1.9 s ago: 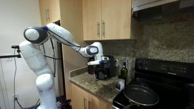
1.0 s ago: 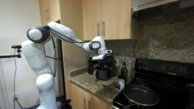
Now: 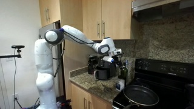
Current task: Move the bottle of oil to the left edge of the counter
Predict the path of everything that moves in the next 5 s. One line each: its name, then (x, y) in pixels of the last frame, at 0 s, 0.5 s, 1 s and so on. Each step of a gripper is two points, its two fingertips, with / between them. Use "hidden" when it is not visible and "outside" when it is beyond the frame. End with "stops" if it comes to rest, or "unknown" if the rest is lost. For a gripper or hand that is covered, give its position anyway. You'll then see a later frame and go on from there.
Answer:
dark green oil bottle: (124, 75) (124, 75) (124, 75) (124, 75) (124, 75) (124, 75) (122, 75) (120, 74) (112, 75) (104, 76) (96, 76)
gripper: (122, 69)/(116, 67) (123, 64)/(118, 62) (124, 64)/(119, 61) (127, 64)/(121, 62) (129, 65)/(124, 63) (127, 66)/(124, 65) (126, 65)/(124, 65) (122, 64)/(121, 63) (115, 62)/(113, 62) (108, 65)/(107, 64) (100, 65)/(98, 64)

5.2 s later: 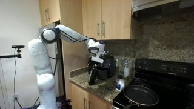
dark green oil bottle: (93, 76) (92, 75) (88, 73) (89, 70) (88, 69) (86, 68) (85, 67) (85, 66) (85, 67) (86, 68) (87, 69)
gripper: (98, 65)/(96, 65) (96, 65)/(94, 64) (90, 63)/(89, 62) (91, 61)/(89, 61) (89, 61)/(88, 61) (84, 60)/(83, 60) (84, 59)/(82, 60) (84, 58)/(82, 59) (86, 58)/(85, 58) (91, 60)/(89, 60) (89, 60)/(88, 60)

